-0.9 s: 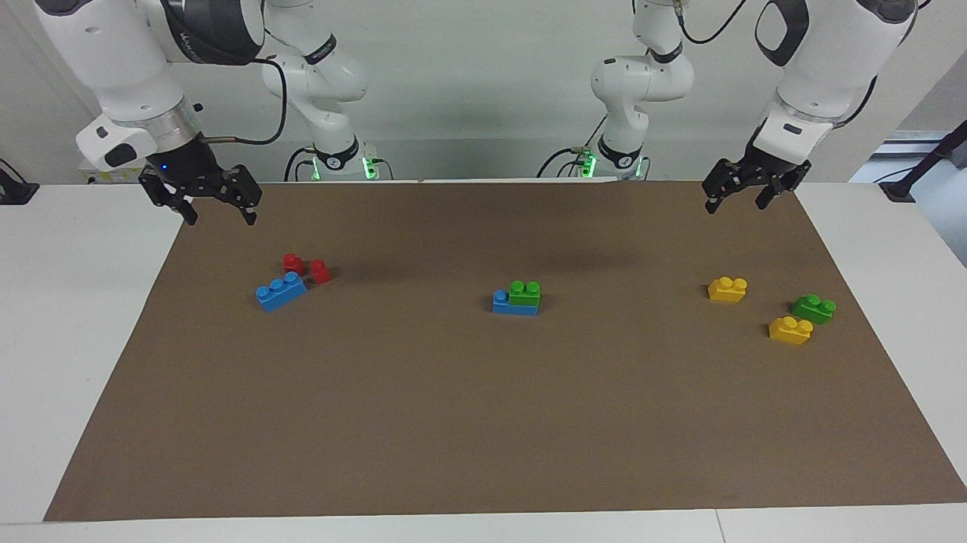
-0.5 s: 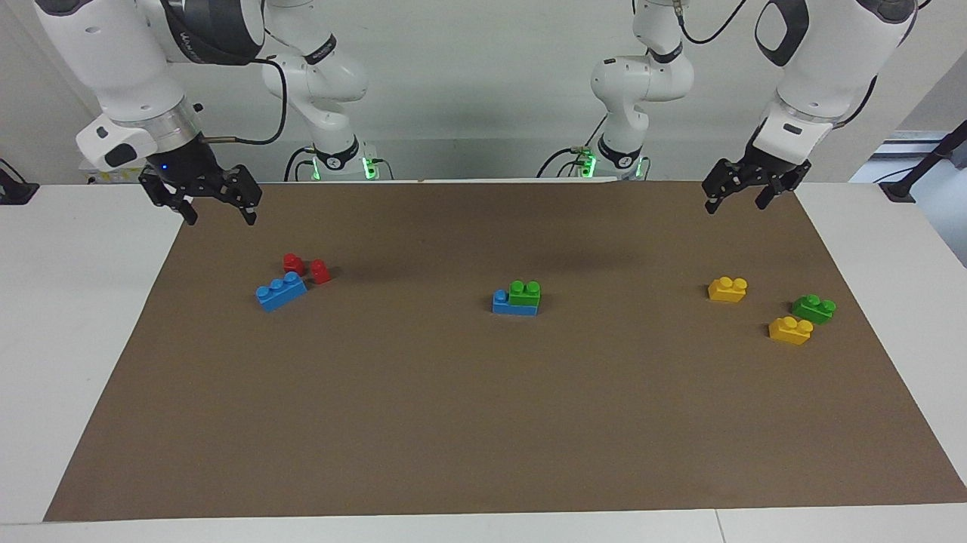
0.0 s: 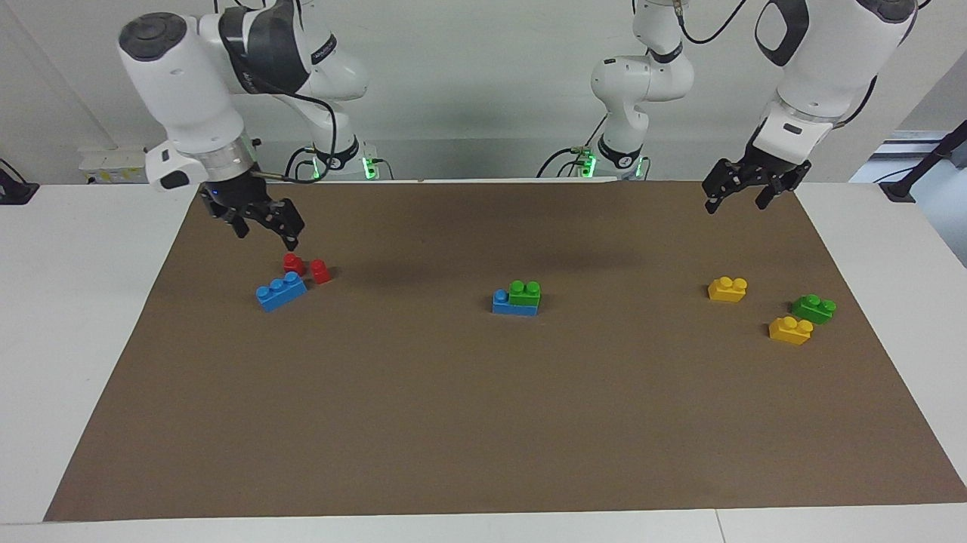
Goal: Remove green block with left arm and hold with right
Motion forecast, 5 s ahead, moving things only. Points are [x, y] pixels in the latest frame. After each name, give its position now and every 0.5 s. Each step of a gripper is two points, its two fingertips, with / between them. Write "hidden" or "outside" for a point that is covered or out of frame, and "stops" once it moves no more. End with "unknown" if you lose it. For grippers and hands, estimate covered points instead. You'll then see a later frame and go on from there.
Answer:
green block: [524, 293] [524, 293] [524, 293] [524, 293] [527, 294] [530, 295] [530, 298] [530, 300] [531, 298] [559, 284] [631, 274]
long blue block: [515, 305] [515, 305] [515, 305] [515, 305] [518, 306] [521, 307] [522, 310] [522, 313] [521, 314] [504, 321] [430, 332]
robot's left gripper: [714, 209]/[761, 205] [694, 214]/[735, 202] [608, 229]/[631, 204] [552, 257]/[553, 226] [551, 288]/[539, 257] [549, 300]/[537, 269] [544, 312]/[534, 281] [543, 313]/[535, 288] [538, 310]/[534, 298] [565, 290]/[561, 278] [638, 285]/[636, 272]
robot's right gripper: [246, 235]/[291, 246] [377, 261]/[400, 288] [445, 277]/[451, 308] [479, 289]/[483, 320] [501, 295]/[504, 325] [504, 301]/[506, 323] [505, 307]/[506, 319] [505, 307]/[506, 319] [503, 309]/[504, 321] [498, 313]/[498, 325] [406, 336]/[407, 350]

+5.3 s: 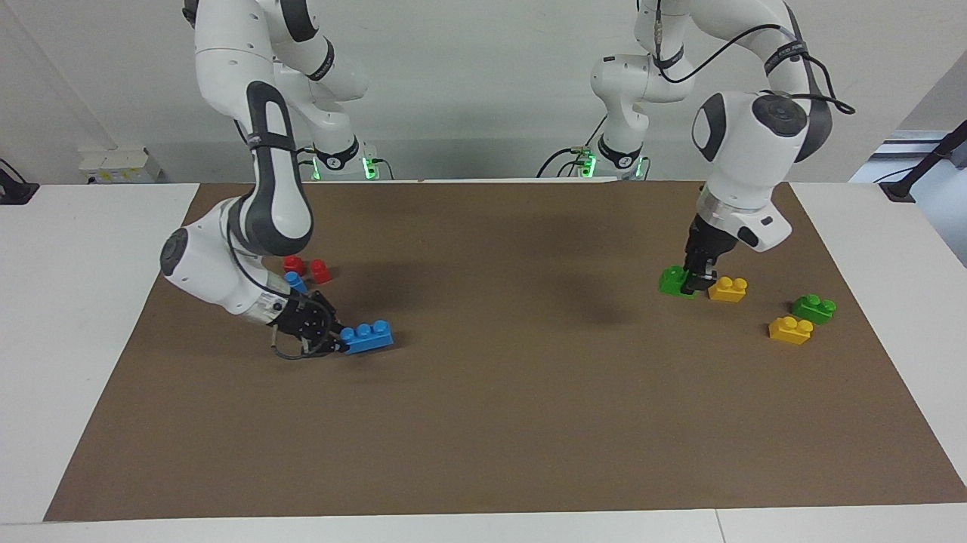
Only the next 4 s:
green block: [678, 282] [736, 313] [731, 339] [724, 356] stops
long blue block: [366, 336] [301, 326] stops
robot's left gripper: [686, 292]/[684, 279] [747, 321]/[747, 309] [737, 358]/[738, 346] [734, 371]/[735, 350] [757, 373]/[759, 339] [764, 300]/[792, 277] [749, 220]/[796, 212] [729, 208]/[777, 204] [723, 208]/[771, 204]
robot's right gripper: [348, 335]/[347, 349] [282, 325]/[282, 338] [288, 321]/[288, 338] [280, 285]/[297, 315] [222, 229]/[268, 237] [216, 219]/[266, 222] [206, 218]/[258, 223] stops

